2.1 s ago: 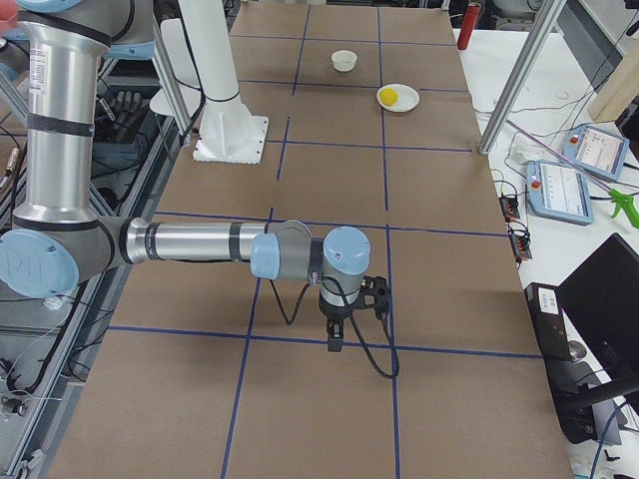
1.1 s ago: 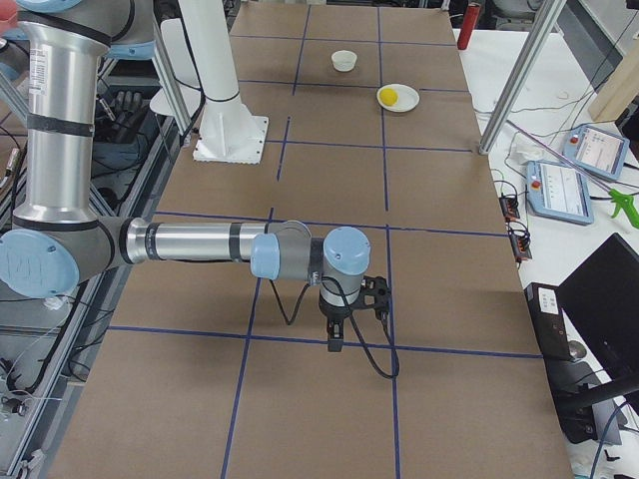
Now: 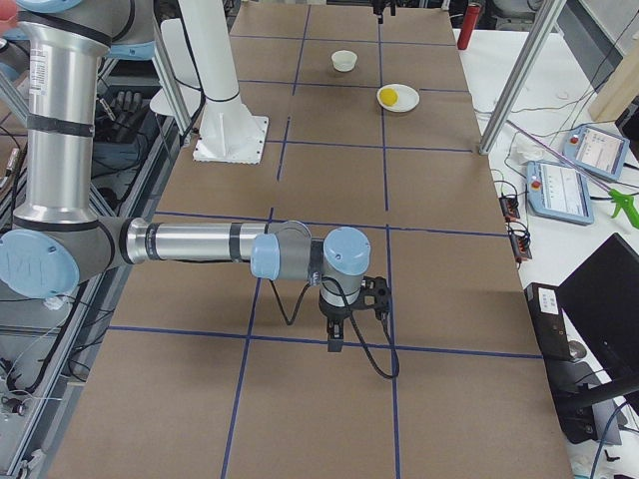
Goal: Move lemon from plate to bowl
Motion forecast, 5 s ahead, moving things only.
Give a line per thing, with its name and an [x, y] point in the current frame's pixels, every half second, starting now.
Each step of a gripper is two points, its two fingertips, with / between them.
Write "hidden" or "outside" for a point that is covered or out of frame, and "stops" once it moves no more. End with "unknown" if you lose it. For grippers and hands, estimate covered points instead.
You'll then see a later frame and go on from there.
yellow lemon: [388, 97] [388, 97] [388, 97] [388, 97] [389, 97] [390, 96] [390, 96] [385, 81] [380, 66] [371, 56] [360, 55]
robot's left gripper: [393, 25]/[381, 32] [399, 56]/[387, 63] [398, 79]/[387, 87] [398, 92]/[387, 100] [395, 97]/[385, 105] [393, 98]/[383, 107] [392, 98]/[384, 105] [394, 86]/[389, 93] [388, 71]/[388, 79] [365, 55]/[365, 62] [352, 47]/[352, 54]

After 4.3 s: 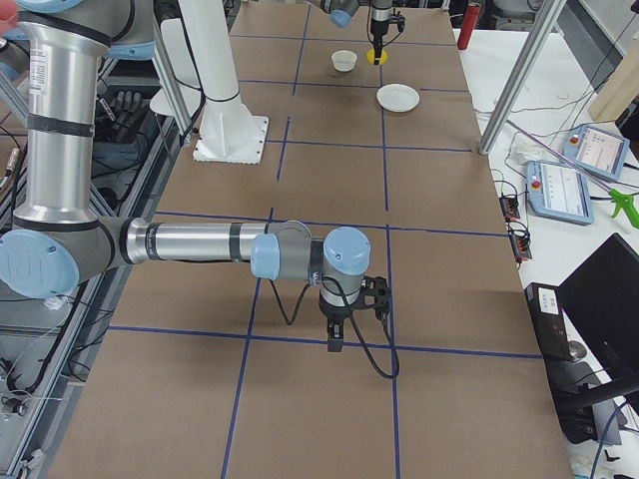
yellow lemon: [376, 57] [365, 55] [353, 54] [343, 53] [343, 55] stops
robot's left gripper: [375, 61]/[376, 69] [356, 49]/[356, 56] [347, 51]/[347, 58] [342, 58]/[342, 64] [342, 59]/[342, 66] [342, 60]/[342, 66] [343, 57]/[342, 66] [350, 43]/[348, 51] [363, 8]/[359, 18] outside outside

